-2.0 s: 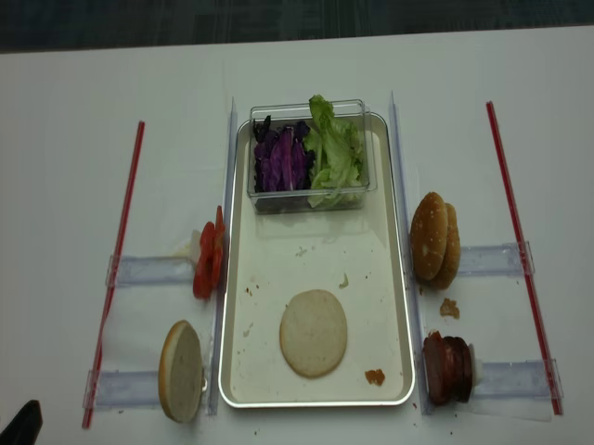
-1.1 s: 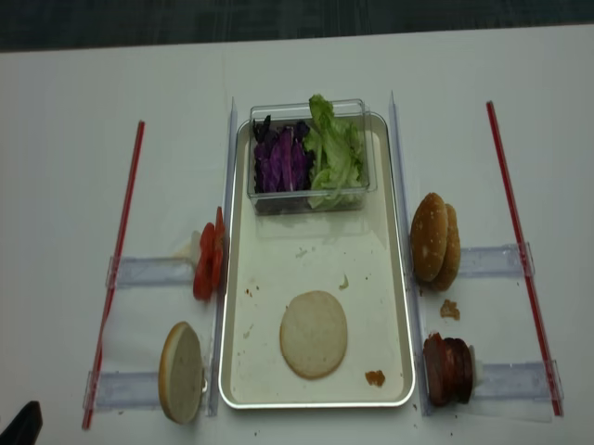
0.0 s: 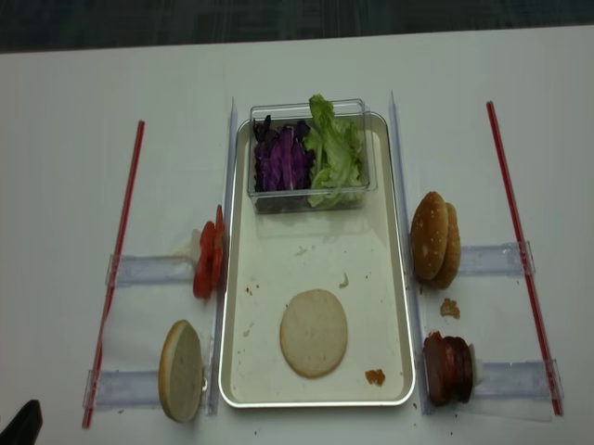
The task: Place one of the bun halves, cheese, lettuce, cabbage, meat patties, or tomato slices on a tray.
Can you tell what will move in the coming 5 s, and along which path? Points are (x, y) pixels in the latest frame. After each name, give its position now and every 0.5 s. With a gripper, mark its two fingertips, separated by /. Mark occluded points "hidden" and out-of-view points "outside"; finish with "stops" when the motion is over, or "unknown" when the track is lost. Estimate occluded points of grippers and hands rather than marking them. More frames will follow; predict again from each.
robot's right gripper: outside outside outside outside outside (576, 120)/outside (551, 87)/outside (533, 76)/(573, 74) (521, 84)/(558, 83) (445, 82)/(480, 77) (379, 103)/(414, 95)

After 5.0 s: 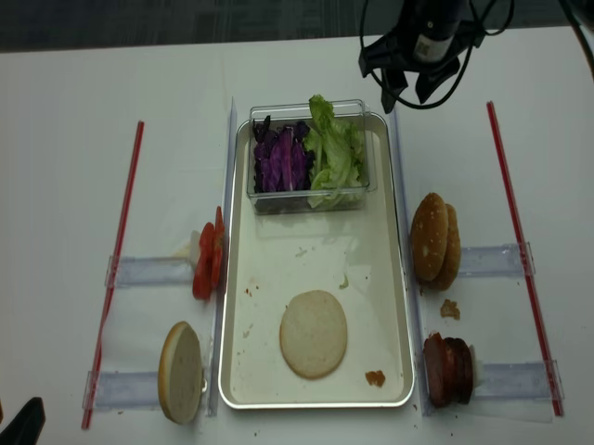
long green lettuce leaf: (330, 144) (330, 144) (330, 144) (330, 144) (330, 146) (330, 147) (327, 132) (333, 142) (341, 194) (324, 294) (314, 320)
robot's right gripper: (383, 101)/(418, 94) (338, 120)/(373, 112) (307, 126)/(339, 119) (315, 122)/(344, 114) (317, 131)/(343, 124) (325, 129)/(329, 128) (321, 102)/(324, 101) (322, 107)/(325, 106) (328, 175)/(330, 174) (296, 259)/(299, 257) (274, 284)/(277, 282)

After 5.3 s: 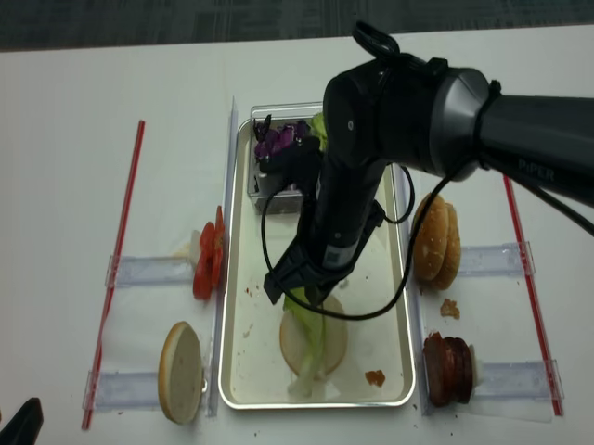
robot's right gripper: (279, 292)/(282, 290) (280, 298)/(283, 297) (275, 305)/(277, 304) (276, 295)/(279, 294) (269, 300)/(290, 286) (268, 306)/(304, 285) (273, 255)/(309, 231) (272, 241)/(308, 217) (364, 165)/(402, 156) (486, 122)/(526, 120) (539, 115)/(581, 116)

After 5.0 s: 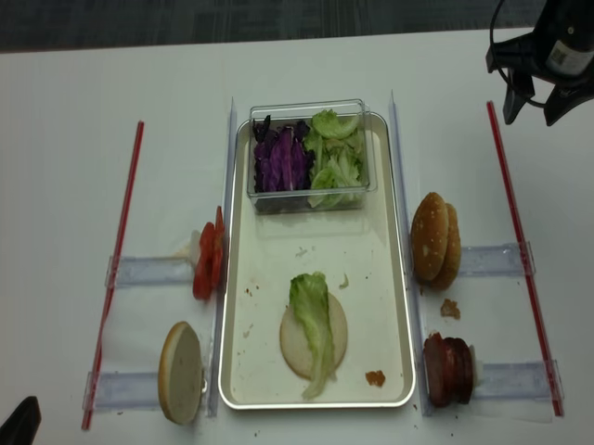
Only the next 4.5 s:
robot's right gripper: (539, 115)/(581, 116) (550, 159)/(592, 159) (585, 259)/outside outside outside outside outside outside stops

